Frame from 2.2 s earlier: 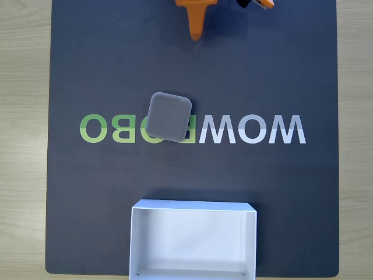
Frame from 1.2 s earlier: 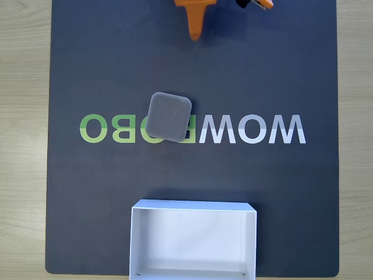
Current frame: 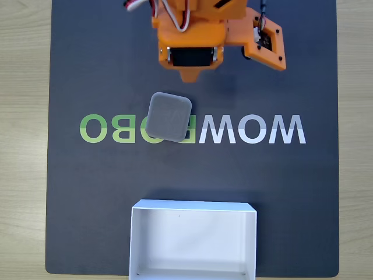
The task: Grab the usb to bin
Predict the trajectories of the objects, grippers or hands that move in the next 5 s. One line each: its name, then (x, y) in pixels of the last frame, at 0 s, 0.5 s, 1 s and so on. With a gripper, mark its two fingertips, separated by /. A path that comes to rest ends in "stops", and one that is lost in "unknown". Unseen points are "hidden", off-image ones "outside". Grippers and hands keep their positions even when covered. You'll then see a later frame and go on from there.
gray rounded rectangular USB case: (168, 117) (168, 117) (168, 117) (168, 117) (168, 117) (168, 117) (174, 123) (198, 131) (180, 112) (168, 247) (174, 246)
gripper: (190, 76)/(190, 77) (164, 73)/(160, 96) (161, 78)/(155, 127) (162, 88)/(160, 133) (168, 99)/(166, 144) (171, 100)/(170, 134) (169, 109)/(168, 142) (206, 121)/(217, 162) (177, 87)/(181, 122) (171, 216)/(173, 268) (175, 227)/(177, 270)

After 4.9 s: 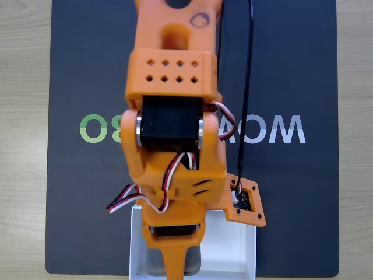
gray rounded rectangular USB case: (173, 247) (178, 243) (186, 242) stops
gripper: (174, 231)/(176, 274) (177, 226)/(179, 268) (185, 225)/outside (208, 232)/outside (210, 93)/(210, 102) (196, 3)/(196, 3) (190, 33)/(190, 33) (189, 37)/(189, 37) stops

